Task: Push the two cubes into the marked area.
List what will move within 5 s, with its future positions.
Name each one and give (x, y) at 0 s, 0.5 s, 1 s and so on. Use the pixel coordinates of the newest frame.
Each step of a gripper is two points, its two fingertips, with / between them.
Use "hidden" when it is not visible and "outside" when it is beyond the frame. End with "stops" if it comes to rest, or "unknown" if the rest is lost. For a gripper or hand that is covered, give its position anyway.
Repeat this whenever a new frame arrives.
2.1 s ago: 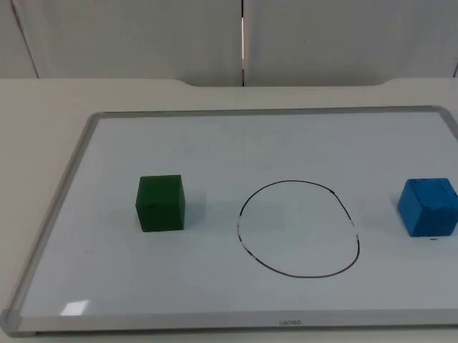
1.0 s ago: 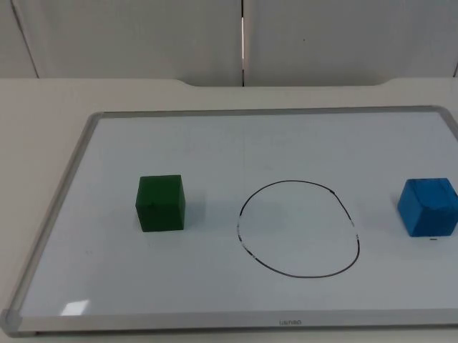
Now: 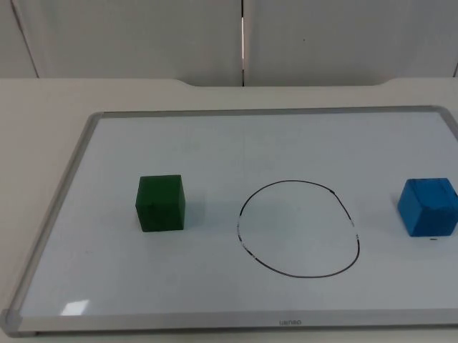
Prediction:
green cube: (160, 203) (160, 203) (160, 203) (160, 203) (160, 203) (160, 203) (160, 203) (160, 203) (160, 203) (172, 205) (175, 207)
robot's left gripper: outside outside (31, 74)/(32, 74) (35, 67)/(35, 67) (66, 95)/(66, 95) (115, 138)/(115, 138) (118, 165)/(118, 165) (121, 192)/(121, 192) (127, 203)/(127, 203) (150, 207)/(150, 207) (154, 210)/(154, 210)

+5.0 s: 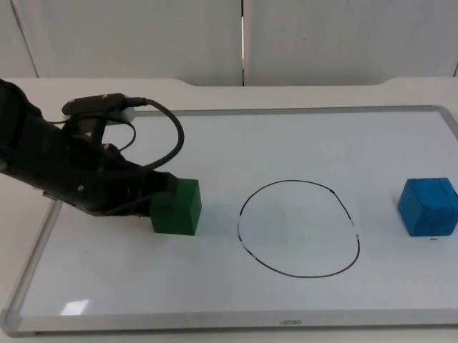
green cube: (175, 207) (185, 207) (188, 207) (198, 207) (208, 209) (219, 210) (227, 211) (233, 211) (246, 213) (260, 214) (266, 214)
robot's left gripper: (154, 210)/(154, 210) (162, 218)/(162, 218) (165, 219)/(165, 219) (175, 211)/(175, 211) (189, 216)/(189, 216) (196, 208)/(196, 208) (207, 212)/(207, 212) (208, 211)/(208, 211) (224, 219)/(224, 219) (233, 219)/(233, 219) (241, 212)/(241, 212)

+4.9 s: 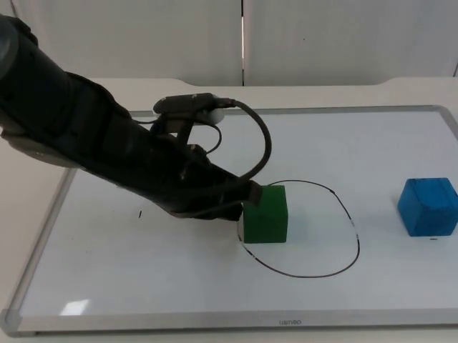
robot's left gripper: (240, 215)/(240, 215) (244, 209)/(244, 209) (248, 210)/(248, 210) (223, 181)/(223, 181) (185, 0)/(185, 0) outside outside outside outside outside outside

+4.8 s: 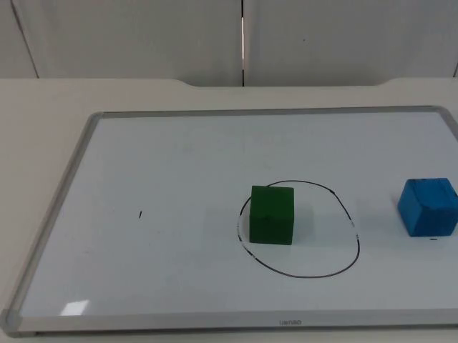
blue cube: (429, 207) (429, 207) (429, 207) (429, 207) (429, 207) (429, 207) (429, 207) (429, 207) (429, 207) (429, 207) (410, 209)

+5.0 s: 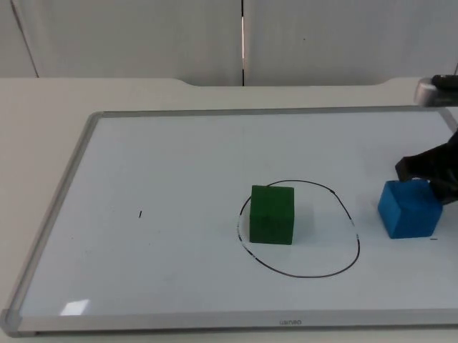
blue cube: (410, 209) (408, 209) (401, 209) (393, 209) (386, 209) (369, 211) (355, 213) (348, 214) (334, 218) stops
robot's right gripper: outside outside outside outside (444, 199)/(444, 199) (432, 213)/(432, 213) (411, 205)/(411, 205) (401, 205)/(401, 205) (389, 208)/(389, 208) stops

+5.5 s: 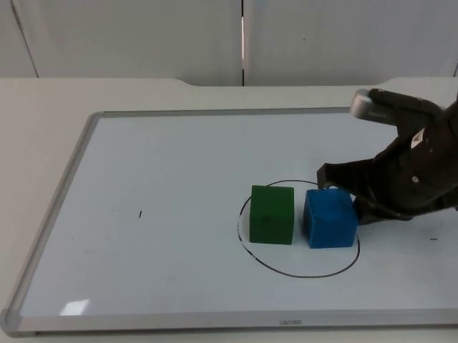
robot's right gripper: (385, 209)/(385, 209) (422, 128)/(422, 128) outside outside outside outside outside outside outside outside outside

